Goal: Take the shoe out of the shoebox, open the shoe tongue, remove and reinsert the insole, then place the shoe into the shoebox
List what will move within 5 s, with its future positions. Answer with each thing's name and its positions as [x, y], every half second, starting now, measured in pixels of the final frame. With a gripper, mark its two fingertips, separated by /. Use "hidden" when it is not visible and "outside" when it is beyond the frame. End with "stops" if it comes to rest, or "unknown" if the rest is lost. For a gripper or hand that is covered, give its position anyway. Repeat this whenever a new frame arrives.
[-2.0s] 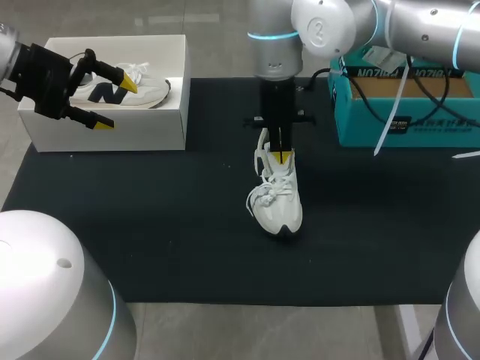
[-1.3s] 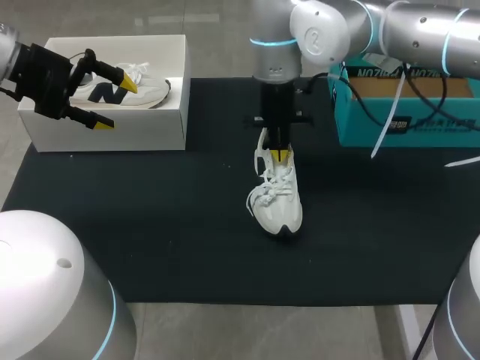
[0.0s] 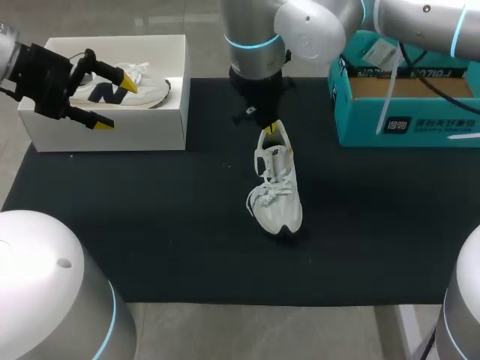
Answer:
white sneaker with dark toe tip: [275, 178] [275, 178] [275, 178] [275, 178] [275, 179] [271, 180] [268, 181] [277, 171] [287, 131] [293, 93] [308, 80]
robot's right gripper: [269, 133]/[269, 133] [266, 127]/[269, 123] [284, 134]/[284, 109] [279, 134]/[275, 108] [275, 142]/[275, 117] [275, 141]/[276, 128] [274, 140]/[275, 136] [280, 134]/[281, 130] [287, 86]/[288, 83] [296, 47]/[297, 43] [303, 25]/[304, 21]

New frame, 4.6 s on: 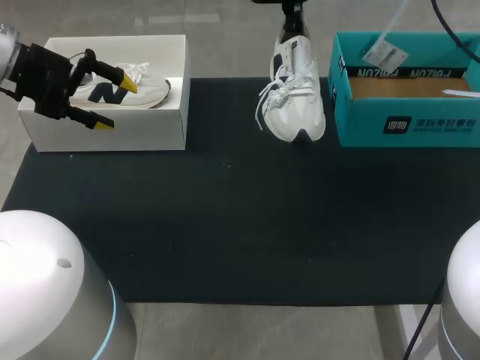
white sneaker with dark toe tip: [294, 86] [312, 79] [330, 71] [348, 63] [382, 62] [397, 65] [423, 71] [462, 76] [470, 72] [478, 68] [471, 75]
robot's right gripper: [297, 39]/[297, 34] [302, 25]/[303, 21] [302, 23]/[303, 19] [353, 19]/[354, 14] [391, 16]/[391, 11] [400, 18]/[401, 14] [421, 24]/[422, 20] [462, 29]/[462, 24] [473, 25]/[473, 21] outside outside

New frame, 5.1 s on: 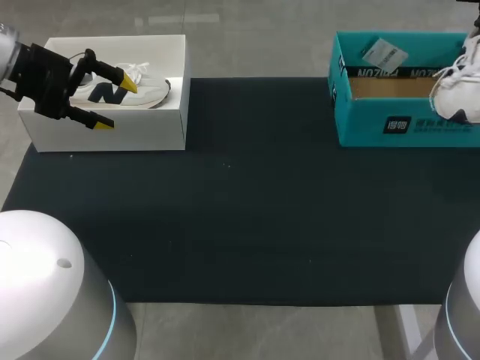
white sneaker with dark toe tip: [469, 76] [448, 57] [434, 47] [435, 50] [434, 49] [434, 50] [430, 68] [429, 86] [427, 99] [425, 107] [425, 109]
robot's right gripper: outside outside outside outside outside outside outside outside outside outside [468, 103]/outside

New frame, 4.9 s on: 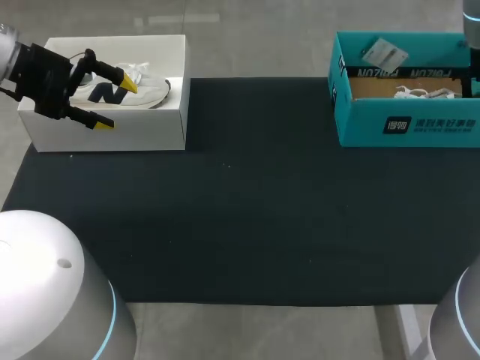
robot's left gripper: [135, 92]/[116, 124] [135, 92]/[116, 124] [135, 92]/[116, 124] [135, 92]/[116, 124] [135, 92]/[116, 124] [117, 74]/[94, 101] [99, 57]/[68, 72] [94, 46]/[60, 57] [90, 49]/[56, 57] [76, 57]/[42, 62] [78, 51]/[45, 56]
robot's right gripper: [472, 107]/outside [467, 74]/outside [442, 85]/[478, 90] [437, 108]/[476, 112] stops

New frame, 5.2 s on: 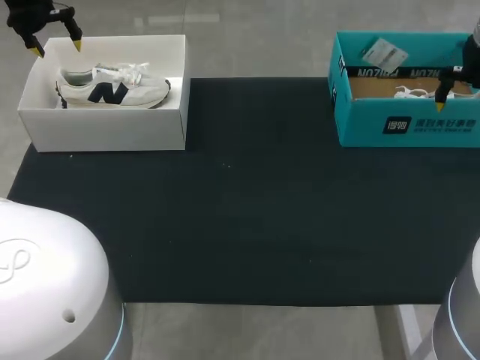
white sneaker with black N logo: [113, 89] [113, 89] [113, 89] [113, 89] [113, 89] [113, 89] [113, 89] [113, 89] [113, 86] [112, 79] [111, 66]
robot's left gripper: [78, 50]/[45, 56] [71, 60]/[39, 64] [77, 65]/[46, 67] [66, 67]/[52, 68] [61, 70]/[50, 70] [64, 75]/[53, 76] [67, 79]/[56, 80] [69, 85]/[58, 86] [69, 89]/[60, 89] [67, 89]/[63, 89] [66, 72]/[62, 72]

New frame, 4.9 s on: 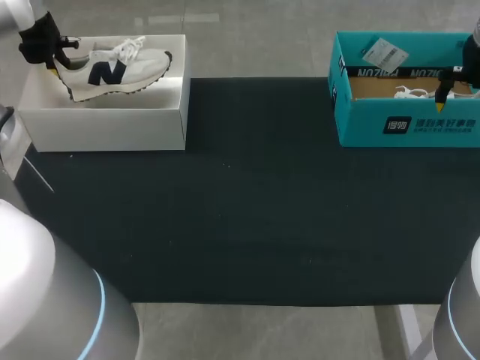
white sneaker with black N logo: [112, 70] [106, 47] [99, 24] [93, 12] [105, 12] [132, 13] [155, 21] [182, 45] [210, 69] [232, 104] [264, 138]
robot's left gripper: [66, 76]/[62, 76] [59, 55]/[55, 55] [41, 22]/[37, 22] [37, 16]/[32, 16] [41, 16]/[36, 16] [72, 10]/[67, 9] [90, 19]/[86, 18] [115, 40]/[110, 39] [139, 67]/[134, 66] [165, 104]/[160, 104] [192, 138]/[188, 138]

